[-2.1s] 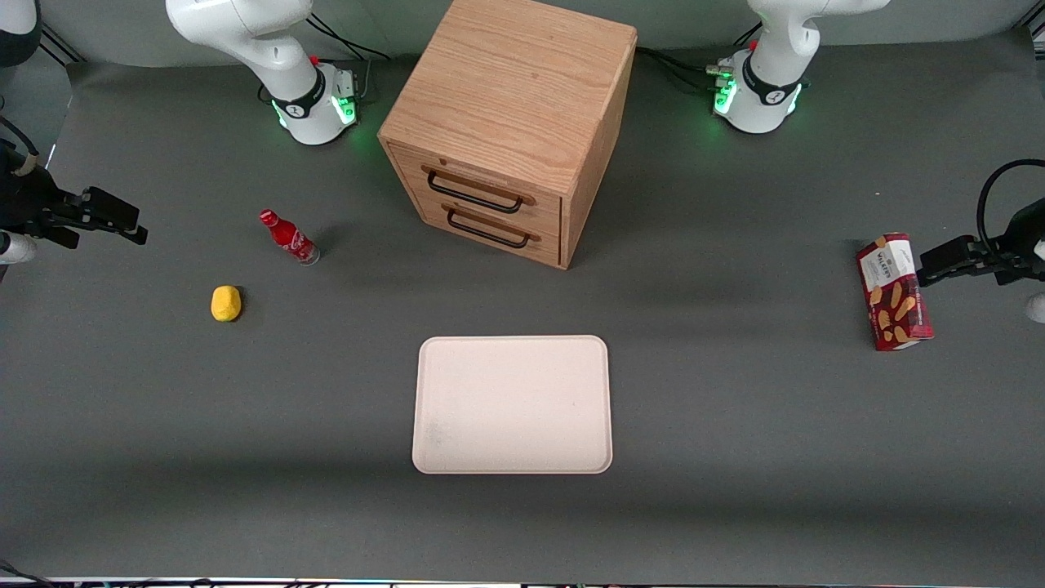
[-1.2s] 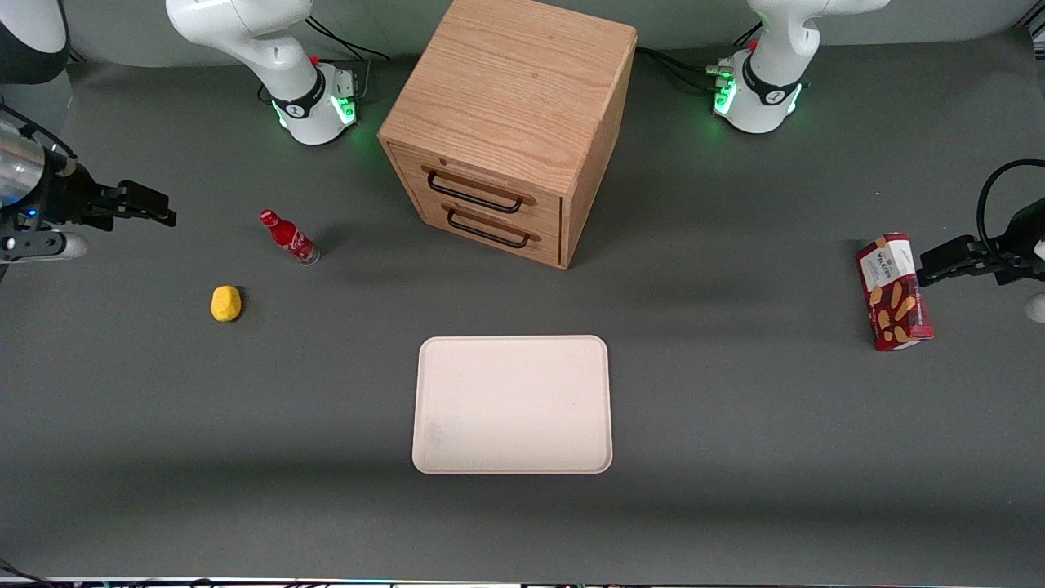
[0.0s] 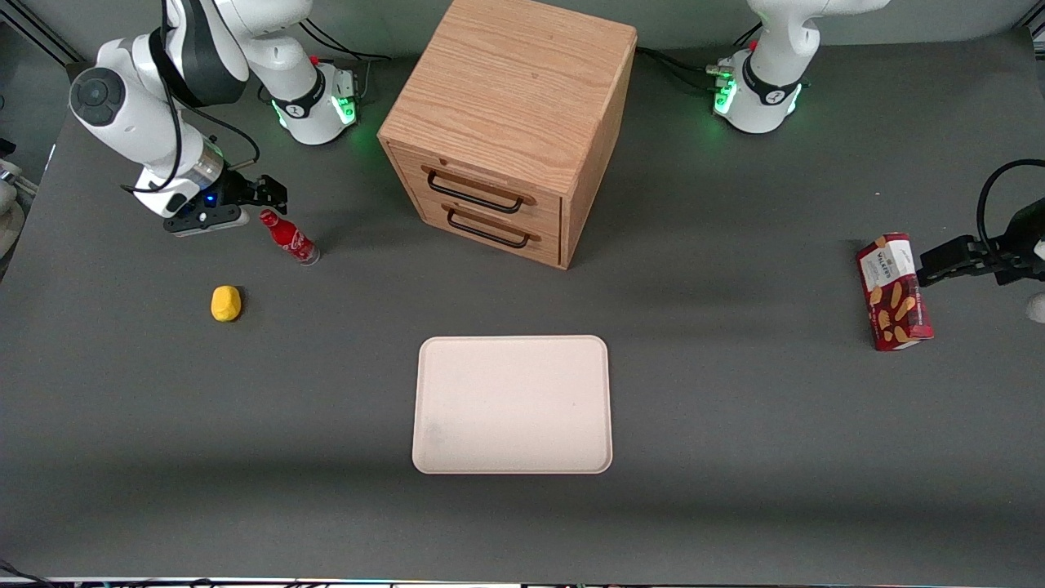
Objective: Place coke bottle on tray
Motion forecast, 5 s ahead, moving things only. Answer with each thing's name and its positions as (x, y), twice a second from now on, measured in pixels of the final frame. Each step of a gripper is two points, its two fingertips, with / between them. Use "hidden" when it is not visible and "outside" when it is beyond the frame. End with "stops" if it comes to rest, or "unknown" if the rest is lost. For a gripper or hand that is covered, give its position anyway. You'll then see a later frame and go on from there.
red coke bottle: (291, 238) (291, 238) (291, 238) (293, 238) (294, 238) (287, 244) (280, 268) (277, 306) (273, 343) (336, 375) (409, 407)
gripper: (239, 219)/(283, 211) (254, 229)/(296, 221) (256, 229)/(298, 221) (271, 228)/(289, 224) (272, 228)/(287, 225) (268, 231)/(284, 228) (240, 248)/(258, 245) (214, 280)/(235, 277) (228, 330)/(251, 325) (338, 359)/(359, 356) (406, 401)/(425, 399)

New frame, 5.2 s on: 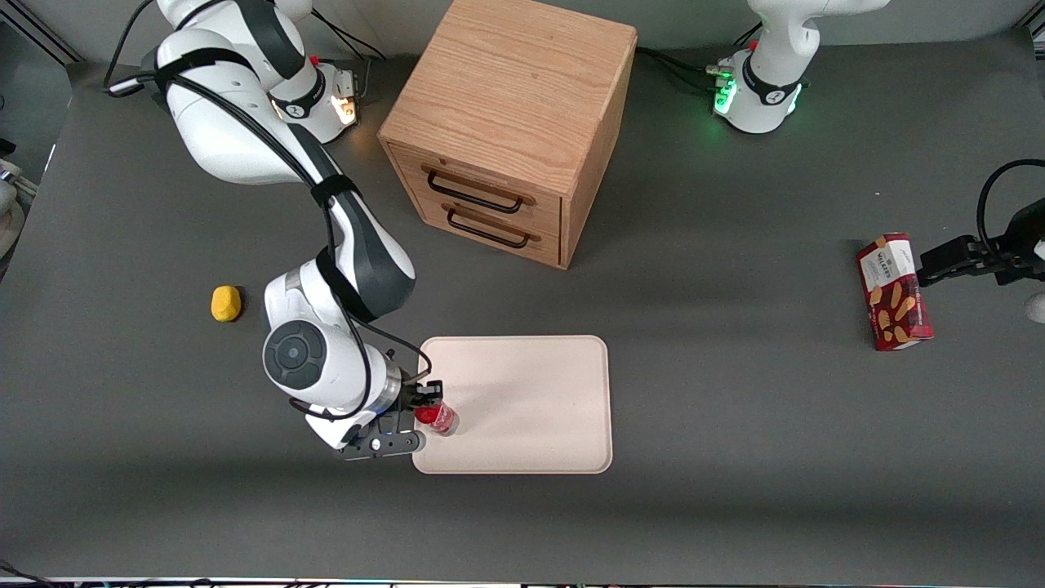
gripper: (412, 405)/(431, 403) (408, 408)/(427, 406) (421, 402)/(439, 400) (417, 403)/(440, 400) (401, 405)/(450, 399) (397, 409)/(447, 404) (341, 385)/(396, 382) (232, 296)/(289, 299) (173, 208)/(231, 212) (118, 209)/(173, 213) unknown

